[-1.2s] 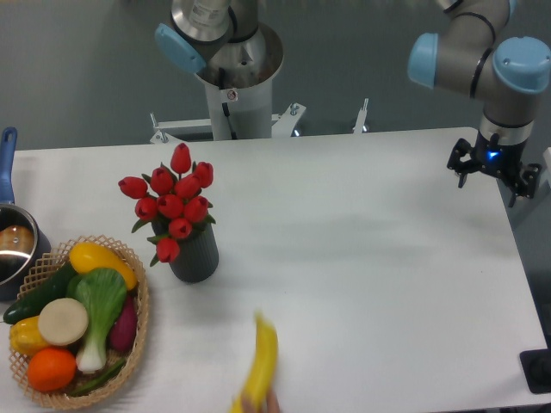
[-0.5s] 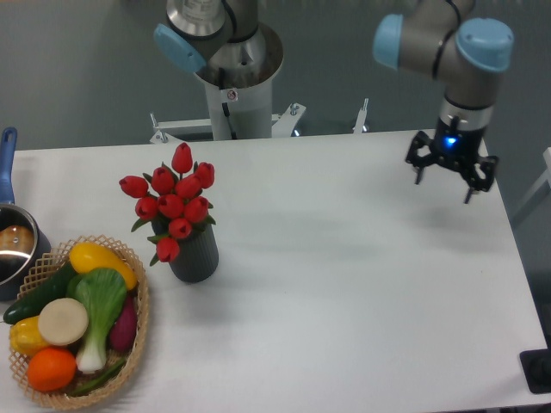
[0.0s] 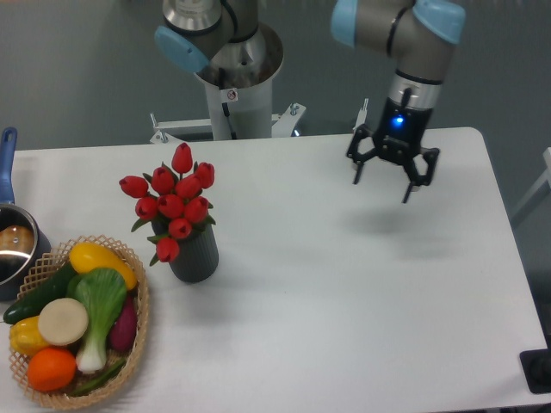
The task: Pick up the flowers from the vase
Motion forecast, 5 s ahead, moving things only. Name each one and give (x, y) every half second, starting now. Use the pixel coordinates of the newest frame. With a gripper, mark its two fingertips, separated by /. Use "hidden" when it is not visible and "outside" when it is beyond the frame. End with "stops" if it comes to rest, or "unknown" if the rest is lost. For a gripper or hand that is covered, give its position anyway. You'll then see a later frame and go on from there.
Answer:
red tulip bouquet: (172, 202) (172, 202) (172, 202) (172, 202) (172, 202) (172, 202) (165, 203) (158, 203) (166, 189) (182, 163) (235, 143)
gripper: (402, 200)/(357, 183) (343, 209)/(299, 187) (290, 213)/(248, 185) (240, 211)/(203, 178) (219, 217)/(186, 182) (196, 228)/(165, 189) (174, 214)/(170, 208) (174, 207)/(174, 207) (175, 195)/(175, 195) (184, 170)/(184, 170) (219, 150)/(219, 150)

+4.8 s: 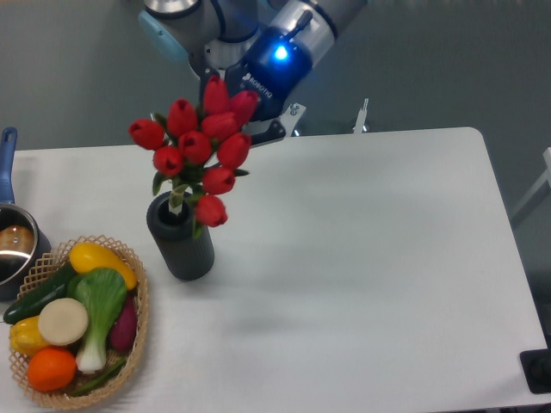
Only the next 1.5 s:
red tulip bouquet: (199, 148) (279, 137) (353, 159) (399, 196)
gripper: (199, 158)/(199, 158) (273, 139)/(273, 139) (356, 166)/(356, 166) (406, 185)/(406, 185)

